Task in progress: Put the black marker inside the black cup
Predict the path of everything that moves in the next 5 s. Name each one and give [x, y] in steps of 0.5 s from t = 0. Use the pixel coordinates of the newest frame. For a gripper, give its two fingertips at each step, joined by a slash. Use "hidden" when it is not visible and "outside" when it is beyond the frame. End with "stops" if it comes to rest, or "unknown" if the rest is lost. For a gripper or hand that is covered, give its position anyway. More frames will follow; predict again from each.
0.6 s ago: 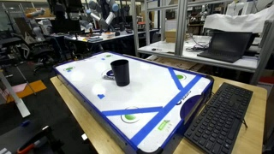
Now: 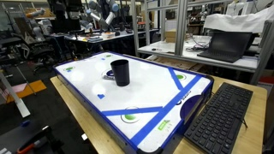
black robot gripper: [63, 31]/[77, 29] [63, 31]/[77, 29] [63, 32]/[78, 30] [65, 35]/[79, 32] [72, 38]/[85, 34] [78, 42]/[91, 39] [83, 49]/[96, 45] [88, 55]/[101, 51] [93, 63]/[105, 57] [98, 70]/[108, 63] [100, 75]/[109, 67]

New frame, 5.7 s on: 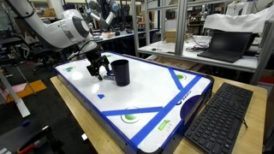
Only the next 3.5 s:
black marker: [109, 77] [109, 77] [109, 77] [105, 65] [107, 47] [116, 48] [114, 54] [117, 70]
black robot gripper: [101, 80]/[110, 72] [102, 80]/[107, 75] [103, 79]/[105, 77] [98, 66]/[100, 64] [100, 44]/[102, 43] [108, 42]/[110, 41] [107, 49]/[110, 48] [108, 59]/[118, 55]

